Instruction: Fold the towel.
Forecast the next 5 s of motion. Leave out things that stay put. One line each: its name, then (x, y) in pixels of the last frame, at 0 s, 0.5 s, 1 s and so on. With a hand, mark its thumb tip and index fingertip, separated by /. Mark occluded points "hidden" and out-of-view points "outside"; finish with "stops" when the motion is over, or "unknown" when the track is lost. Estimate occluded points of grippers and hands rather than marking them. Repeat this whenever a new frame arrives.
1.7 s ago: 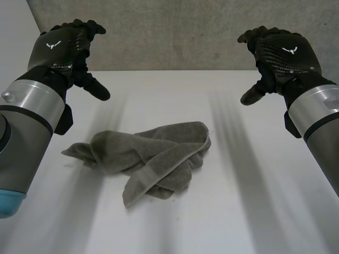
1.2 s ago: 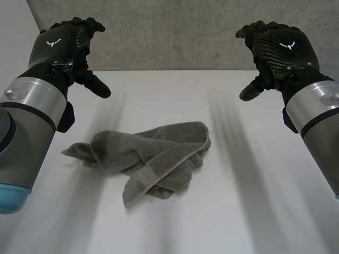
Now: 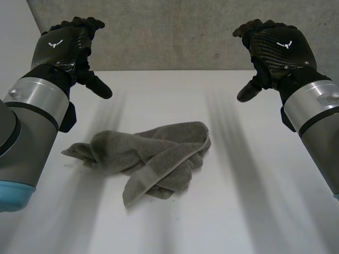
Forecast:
gray towel: (148, 157) (148, 157) (146, 151) (183, 140) (182, 135) (179, 87) (176, 129) (161, 136) (146, 142) (130, 149) (148, 152)
left hand: (109, 95)/(103, 25) (90, 158)/(102, 110) (96, 149)/(101, 115) (95, 120)/(101, 101) (111, 121)/(120, 101) (119, 91)/(127, 69) (137, 79)/(149, 56) (143, 70)/(155, 50) (149, 60)/(161, 44) (153, 55)/(165, 40) (120, 65)/(129, 45)
right hand: (240, 98)/(235, 34) (188, 169)/(159, 134) (193, 147)/(179, 116) (287, 93)/(273, 79) (262, 97)/(255, 79) (268, 51)/(264, 31) (259, 101)/(256, 62) (211, 127)/(208, 96) (164, 152)/(161, 130) (135, 177)/(127, 159) (193, 128)/(185, 124)

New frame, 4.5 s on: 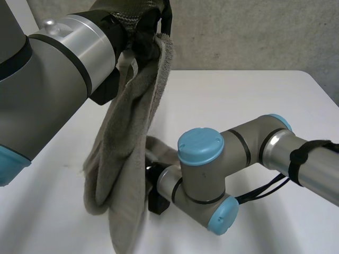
gray towel: (130, 149) (148, 152) (148, 160) (151, 121) (155, 82) (160, 106) (177, 134) (177, 137) (182, 137) (188, 137) (187, 145)
left hand: (153, 55)/(165, 40) (120, 65)/(129, 45) (109, 83)/(117, 65) (101, 59)/(108, 39) (94, 34)/(98, 14) (106, 98)/(112, 83) (106, 151)/(114, 135) (106, 164)/(115, 147) (94, 168)/(105, 148) (83, 157)/(97, 132) (99, 141)/(111, 111)
right hand: (135, 177)/(127, 159) (193, 128)/(185, 124) (210, 146)/(192, 105) (211, 96)/(197, 66) (212, 47)/(202, 28) (218, 103)/(204, 84) (239, 158)/(228, 141) (258, 154)/(246, 133) (287, 153)/(271, 129) (303, 149)/(282, 123) (275, 131)/(257, 107)

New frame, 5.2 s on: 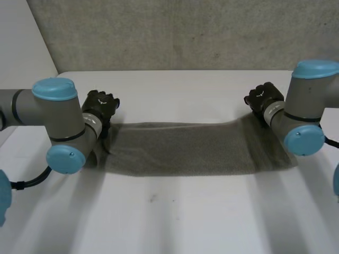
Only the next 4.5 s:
gray towel: (187, 148) (185, 149) (195, 150) (212, 153) (189, 153) (183, 154) (181, 153) (171, 153) (150, 160) (153, 162)
left hand: (105, 134)/(117, 103) (91, 147)/(105, 105) (84, 150)/(99, 104) (82, 147)/(97, 99) (86, 144)/(102, 96) (96, 144)/(113, 94) (99, 144)/(116, 94) (102, 136)/(115, 82) (113, 130)/(122, 77) (139, 170)/(150, 126)
right hand: (263, 124)/(247, 101) (273, 152)/(259, 121) (274, 145)/(260, 114) (268, 115)/(255, 91) (175, 155)/(161, 129) (227, 179)/(212, 149) (241, 171)/(227, 138) (217, 155)/(199, 126) (161, 161)/(138, 120) (185, 172)/(174, 131)

